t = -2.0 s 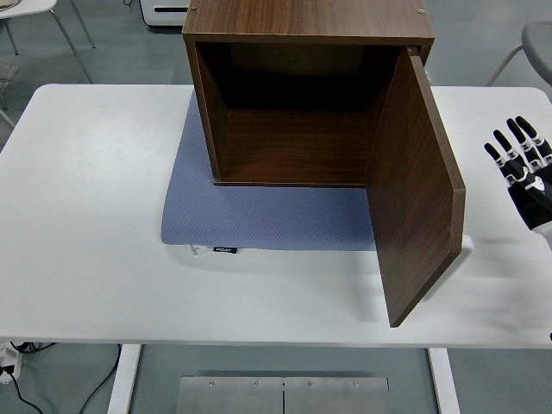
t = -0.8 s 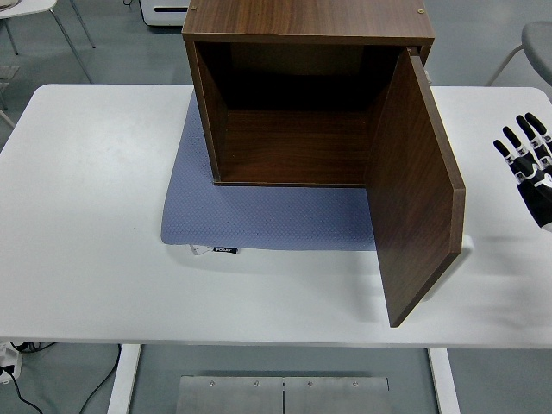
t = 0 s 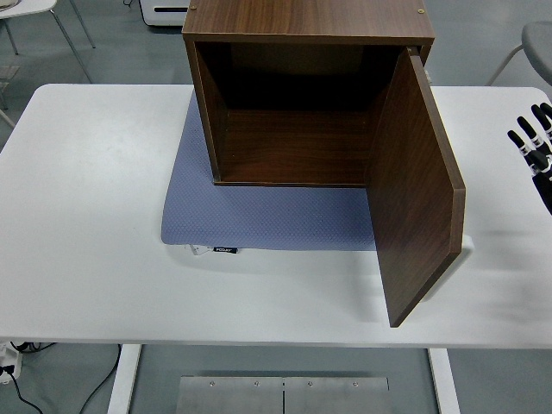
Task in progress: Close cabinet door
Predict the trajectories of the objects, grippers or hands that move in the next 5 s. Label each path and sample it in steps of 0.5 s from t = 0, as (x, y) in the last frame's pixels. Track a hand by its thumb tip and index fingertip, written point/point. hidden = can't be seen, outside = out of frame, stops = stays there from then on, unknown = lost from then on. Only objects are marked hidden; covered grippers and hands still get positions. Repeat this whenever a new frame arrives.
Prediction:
wooden cabinet door with white handle: (412, 186) (412, 186) (412, 186) (412, 186) (412, 186) (412, 186) (412, 186) (403, 186) (381, 183) (358, 177) (346, 170)
black and white robot hand: (530, 152)/(509, 132) (535, 156)/(511, 130) (523, 183)/(498, 153) (526, 212)/(499, 175) (510, 240)/(485, 201) (488, 267)/(467, 225) (459, 290)/(440, 250) (426, 305)/(404, 265) (396, 311)/(371, 265) (371, 311)/(342, 258) (354, 299)/(326, 249)

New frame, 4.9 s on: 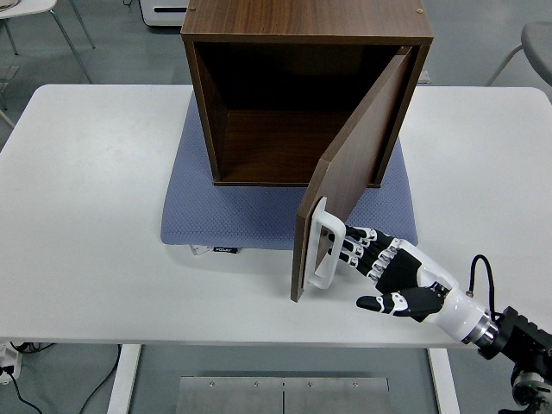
wooden cabinet door with white handle: (348, 172) (338, 166) (326, 158) (317, 151) (311, 145) (308, 140) (306, 137) (305, 134) (305, 131) (304, 123) (305, 116)
black and white robot hand: (357, 302)/(329, 251) (344, 292)/(319, 243) (328, 278)/(303, 232) (316, 263)/(291, 222) (304, 253)/(282, 217) (297, 245)/(276, 210) (297, 236)/(278, 205) (299, 225)/(283, 196) (299, 222)/(283, 193) (299, 206)/(284, 178) (300, 188)/(284, 159)

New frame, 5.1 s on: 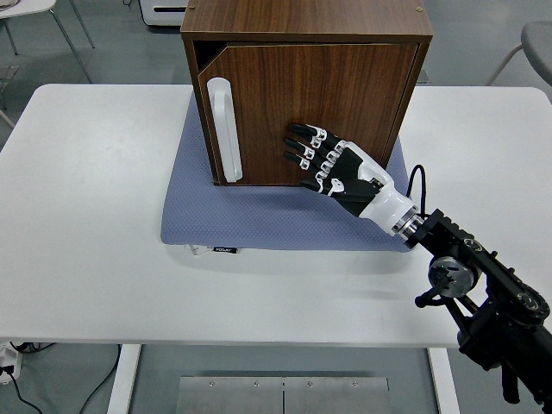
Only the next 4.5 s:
black and white robot hand: (300, 183)/(285, 154) (330, 150)/(308, 128) (318, 164)/(298, 135) (309, 147)/(292, 126) (305, 159)/(285, 132) (330, 177)/(307, 143) (380, 187)/(360, 153) (427, 183)/(408, 152) (454, 177)/(437, 150) (488, 163)/(471, 140)

